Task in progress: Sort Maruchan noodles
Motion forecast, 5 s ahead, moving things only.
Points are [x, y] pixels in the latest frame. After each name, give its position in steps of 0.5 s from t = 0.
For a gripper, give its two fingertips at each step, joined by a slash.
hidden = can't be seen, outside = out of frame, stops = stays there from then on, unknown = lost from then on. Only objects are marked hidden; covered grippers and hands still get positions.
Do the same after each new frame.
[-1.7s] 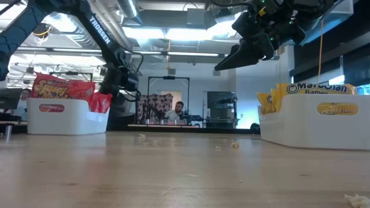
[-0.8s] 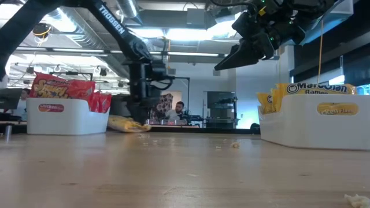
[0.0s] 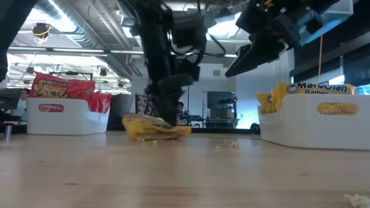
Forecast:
yellow Maruchan ramen packet: [154, 128] [142, 129] [142, 129] [142, 129] [142, 129] [137, 130] [130, 130] [126, 130] [143, 109] [176, 56] [191, 17]
robot's left gripper: [169, 126]/[173, 127] [151, 81]/[154, 81] [152, 89]/[155, 91] [150, 105]/[151, 103] [149, 106]/[153, 100] [146, 129]/[146, 122] [138, 135]/[137, 123] [138, 129]/[138, 127] [150, 108]/[149, 108] [172, 43]/[172, 43] [180, 11]/[180, 10]
robot's right gripper: [233, 71]/[227, 75] [234, 58]/[226, 65] [236, 52]/[224, 64] [233, 76]/[221, 85] [231, 82]/[220, 90] [227, 76]/[216, 85] [227, 76]/[216, 85] [227, 76]/[216, 85] [230, 62]/[222, 72] [223, 41]/[221, 50] [198, 24]/[203, 37]

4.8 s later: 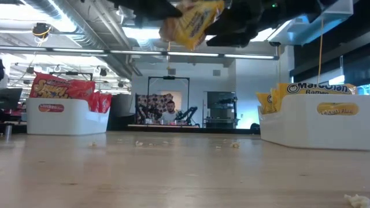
yellow Maruchan ramen packet: [191, 22] [190, 9] [191, 6] [196, 9] [208, 13] [229, 15] [259, 12] [321, 2] [337, 0] [338, 19] [335, 54]
robot's left gripper: [181, 16]/[182, 16] outside outside [181, 3]/outside [157, 19]/[160, 13] [148, 33]/[150, 27] [145, 43]/[146, 37] [146, 58]/[147, 55] stops
robot's right gripper: [204, 34]/[207, 44] [191, 0]/[196, 18] outside/[194, 6] [192, 4]/[193, 9] [203, 6]/[204, 12] [224, 15]/[224, 19] [257, 14]/[254, 19] outside/[322, 8] outside [368, 5]/[355, 18] [345, 62]/[334, 66]

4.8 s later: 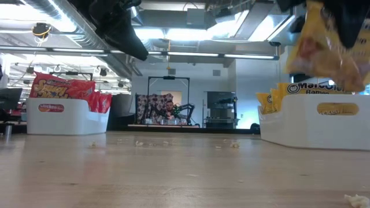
yellow Maruchan ramen packet: [334, 46] [336, 66] [339, 84] [337, 101] [332, 107] [321, 111] stops
robot's left gripper: [147, 59]/[148, 56] [146, 59]/[148, 56] [146, 59]/[148, 56] [147, 42]/[148, 37] [146, 40]/[148, 34] [147, 40]/[148, 34] [147, 40]/[148, 34] [149, 36]/[148, 31] [156, 13]/[154, 10] [126, 19]/[126, 19] [109, 36]/[109, 36]
robot's right gripper: [349, 48]/[337, 54] [349, 76]/[338, 79] [345, 92]/[334, 94] [339, 109]/[328, 110] [332, 117]/[322, 119] [322, 124]/[311, 124] [319, 95]/[299, 101] [280, 38]/[267, 49] [275, 14]/[266, 22] [282, 7]/[282, 8] [290, 20]/[290, 20]

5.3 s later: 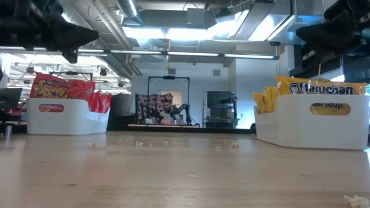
robot's left gripper: [99, 35]/[99, 35] [96, 51]/[95, 51] stops
robot's right gripper: [298, 30]/[298, 30] [298, 32]/[298, 32] [296, 37]/[296, 37] [309, 34]/[309, 34] [303, 51]/[303, 51] stops

